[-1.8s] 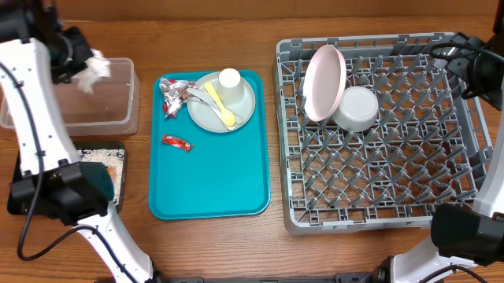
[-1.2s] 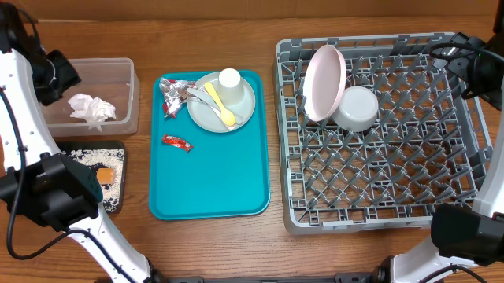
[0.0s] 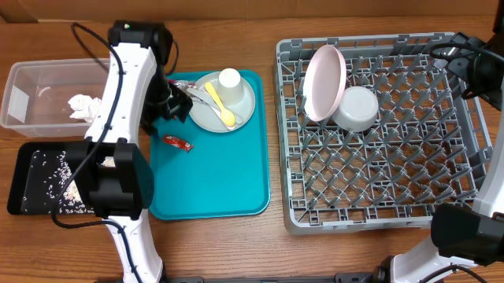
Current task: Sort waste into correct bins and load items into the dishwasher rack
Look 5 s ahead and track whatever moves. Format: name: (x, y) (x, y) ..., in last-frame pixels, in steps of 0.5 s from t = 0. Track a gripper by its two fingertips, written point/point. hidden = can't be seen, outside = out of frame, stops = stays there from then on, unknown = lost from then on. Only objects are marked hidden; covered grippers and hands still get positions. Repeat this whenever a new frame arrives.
small red packet: (177, 142) (177, 142) (177, 142) (176, 149) (171, 133) (133, 91) (69, 101) (43, 105) stops
robot's left gripper: (160, 140)/(183, 122) (165, 148)/(186, 123) (169, 157)/(188, 133) (174, 149)/(179, 142) (170, 139)/(170, 139) (115, 72)/(115, 72) (9, 101)/(28, 62) (90, 41)/(127, 20) (150, 82)/(188, 85) (159, 93)/(190, 102) (163, 101)/(187, 110)

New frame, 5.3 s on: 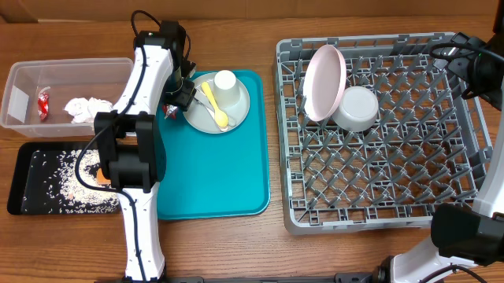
silver and red foil wrapper: (176, 97) (174, 95) (172, 94) (171, 93) (171, 95) (171, 96) (166, 91) (157, 80) (108, 79) (33, 85) (43, 96)
robot's left gripper: (163, 101)/(184, 108) (163, 91)/(183, 97) (158, 96)/(177, 101) (156, 97)/(177, 102) (157, 99)/(175, 104) (166, 100)/(166, 101) (162, 103)/(162, 103) (154, 94)/(155, 94) (128, 60)/(128, 60) (36, 77)/(36, 77) (29, 98)/(50, 70)

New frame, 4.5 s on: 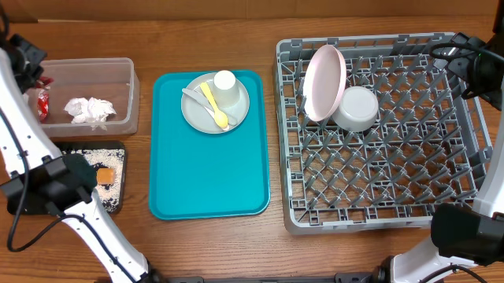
silver and red foil wrapper: (33, 85) (43, 96) (54, 107) stops
robot's left gripper: (36, 77)/(36, 77) (29, 98)/(50, 70) (38, 95)/(56, 68) (55, 140)/(89, 103) (55, 199)/(79, 156) (58, 220)/(73, 176) stops
robot's right gripper: (445, 64)/(489, 92) (445, 64)/(489, 92) (445, 64)/(489, 92) (445, 64)/(489, 92) (445, 64)/(489, 92) (445, 64)/(489, 92) (443, 43)/(485, 72) (351, 33)/(384, 46) (224, 73)/(265, 55) (201, 94)/(234, 80) (204, 76)/(239, 66)

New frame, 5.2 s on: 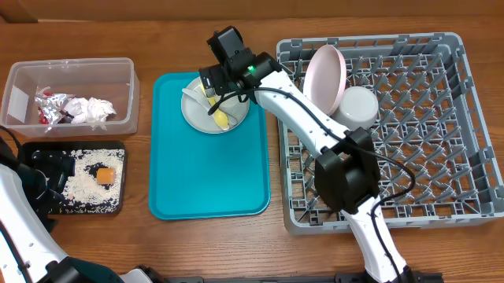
white cup: hidden hidden hidden hidden hidden hidden (274, 32) (323, 51) (371, 70) (410, 87) (410, 99)
robot's right gripper: (210, 81)/(244, 71) (210, 84)/(243, 75) (211, 87)/(241, 78) (213, 88)/(240, 81) (216, 87)/(237, 81) (218, 83)/(239, 79) (304, 4)/(331, 8) (402, 34)/(430, 44) (410, 63)/(434, 74) (411, 70)/(435, 81) (409, 81)/(432, 91)

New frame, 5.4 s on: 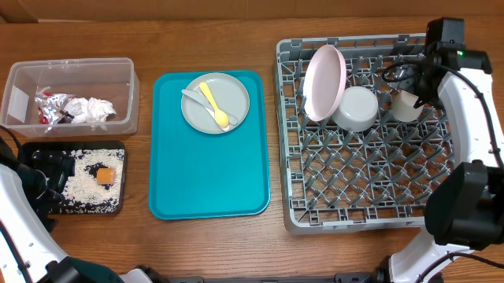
yellow plastic spoon: (215, 106) (215, 106) (215, 106) (215, 106) (215, 106) (215, 105) (226, 96) (244, 82) (277, 73) (296, 77) (293, 83)
robot's right gripper: (401, 82)/(440, 98) (349, 20)/(391, 30) (234, 59)/(261, 51) (203, 101)/(224, 92) (208, 111)/(225, 104) (212, 112)/(222, 108) (217, 109)/(218, 109) (232, 101)/(233, 101) (290, 66)/(292, 66) (299, 77)/(302, 77) (291, 76)/(304, 76)

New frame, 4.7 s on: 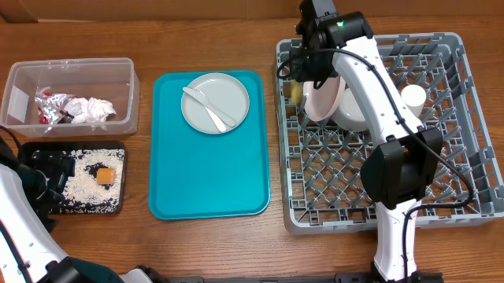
grey plastic knife: (209, 106) (209, 106) (209, 106) (209, 106) (209, 106) (215, 104) (217, 101) (219, 101) (226, 92) (259, 58) (282, 61)
robot's right gripper: (296, 76)/(304, 76) (279, 74)/(298, 73) (199, 97)/(230, 85) (213, 113)/(228, 107) (214, 115)/(228, 110) (216, 115)/(219, 113) (218, 111)/(219, 110) (220, 113)/(225, 111) (225, 113)/(226, 112) (269, 54)/(270, 54) (288, 82)/(289, 82)

